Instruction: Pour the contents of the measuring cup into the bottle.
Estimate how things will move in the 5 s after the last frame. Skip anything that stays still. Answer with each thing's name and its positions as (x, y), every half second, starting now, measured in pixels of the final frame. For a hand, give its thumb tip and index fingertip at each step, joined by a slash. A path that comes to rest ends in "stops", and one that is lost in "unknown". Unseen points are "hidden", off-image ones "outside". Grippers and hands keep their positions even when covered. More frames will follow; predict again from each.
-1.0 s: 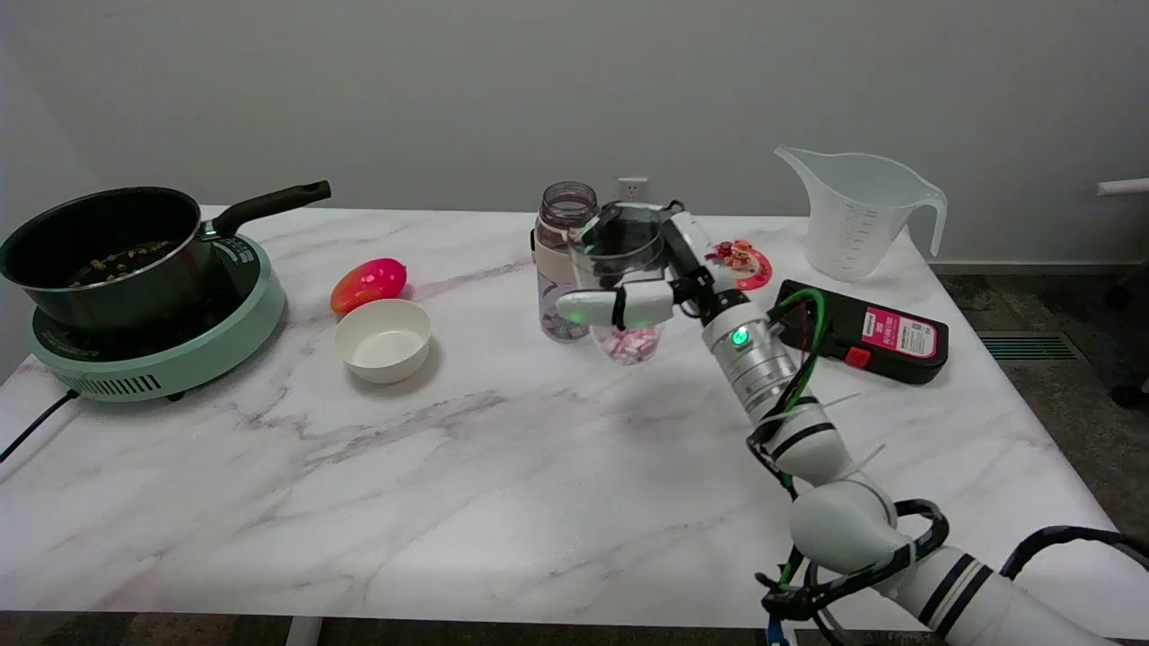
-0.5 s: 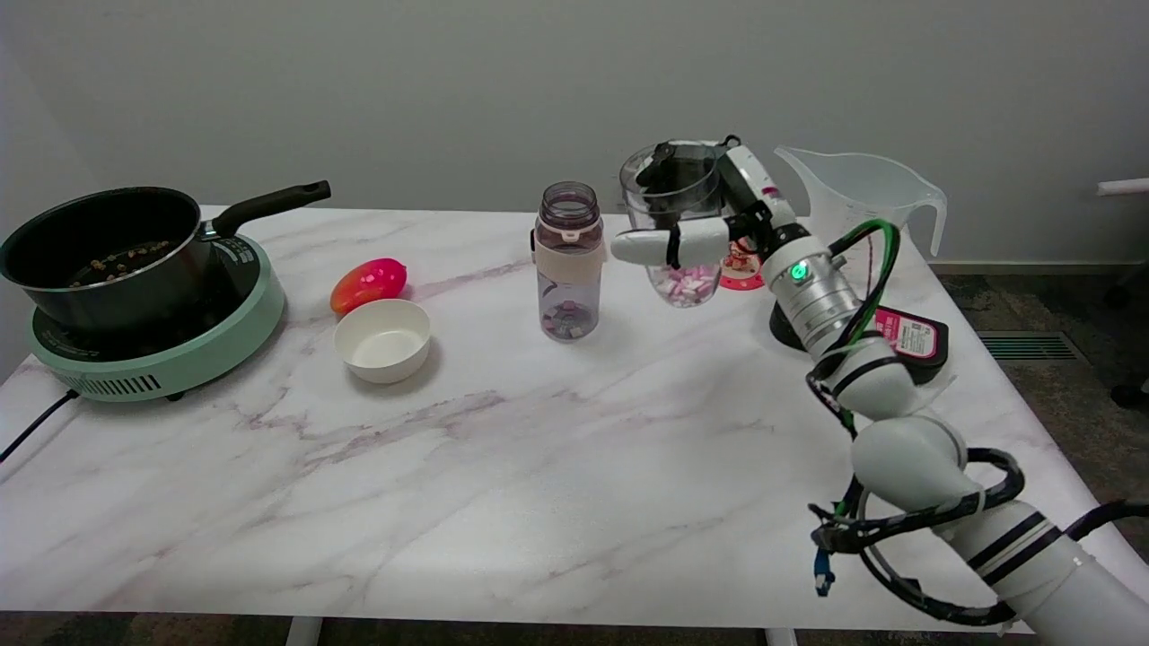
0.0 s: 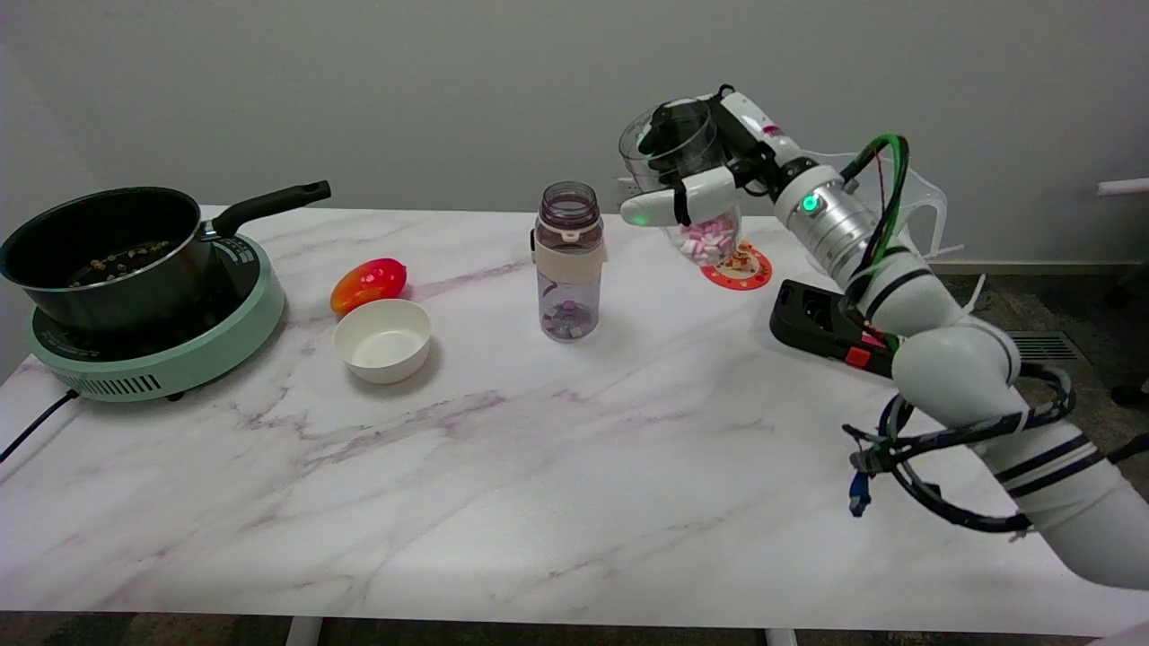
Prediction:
clear measuring cup: (682, 179) (683, 172) (683, 164) (684, 156) (673, 149) (664, 148) (657, 149) (651, 152) (646, 153) stops
small pink and white pieces: (709, 239) (715, 222) (720, 205) (725, 188) (718, 174) (710, 170) (703, 169) (696, 169) (692, 167) (690, 164) (687, 158)
five-fingered robot hand: (625, 212)/(643, 147) (628, 208)/(642, 145) (631, 203)/(642, 142) (634, 199)/(641, 140) (625, 197)/(628, 136) (621, 203)/(621, 140) (618, 208)/(613, 144) (615, 213)/(606, 148) stops

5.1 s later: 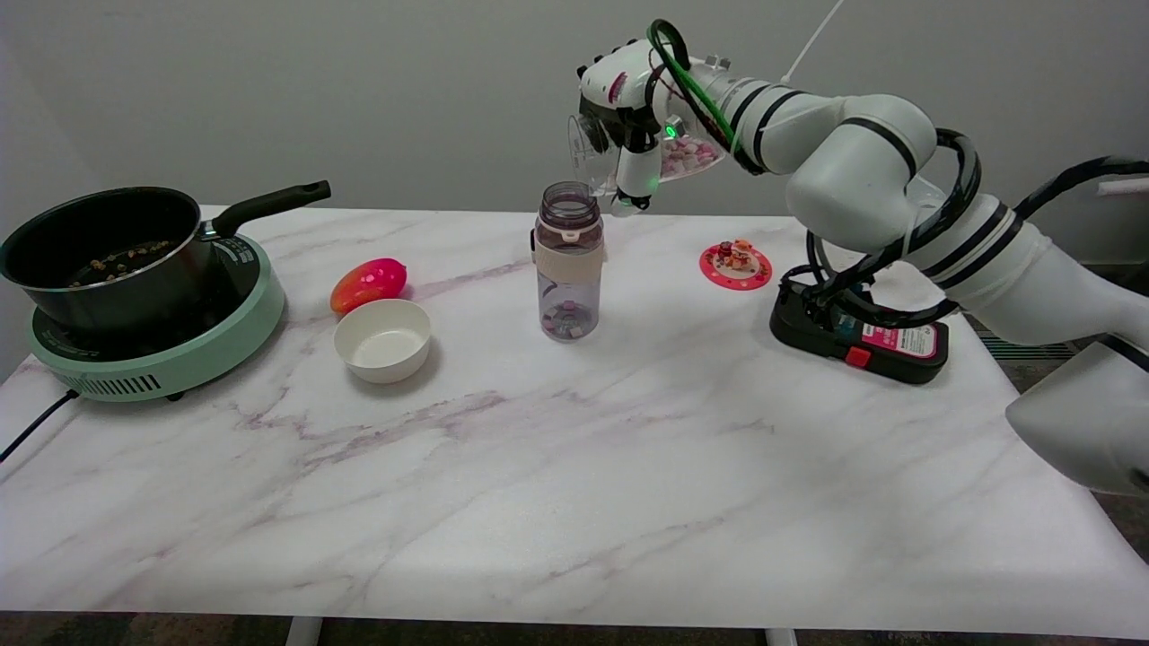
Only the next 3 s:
small pink and white pieces: (686, 156) (676, 156) (659, 160) (613, 203) (572, 305) (569, 314) (569, 316)

